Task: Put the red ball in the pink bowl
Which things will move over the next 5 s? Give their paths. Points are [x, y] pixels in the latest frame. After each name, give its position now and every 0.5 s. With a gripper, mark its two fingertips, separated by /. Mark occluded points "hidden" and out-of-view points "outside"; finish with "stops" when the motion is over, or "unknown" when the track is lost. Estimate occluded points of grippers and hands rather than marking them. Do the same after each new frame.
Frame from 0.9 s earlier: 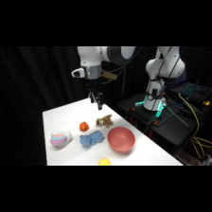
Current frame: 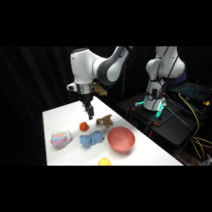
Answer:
red ball: [84, 127] [84, 127] [84, 126] [82, 126] [82, 127] [83, 121] [88, 120] [98, 125] [107, 129] [111, 132] [114, 133]
robot gripper: [91, 119]/[86, 112] [86, 125]/[83, 119] [84, 130]/[82, 124] [82, 130]/[80, 125] [80, 128]/[79, 125] [82, 121]/[81, 119] [88, 120]/[87, 118] [98, 125]/[96, 123] [108, 130]/[106, 127] [113, 132]/[109, 129] [117, 134]/[111, 130]

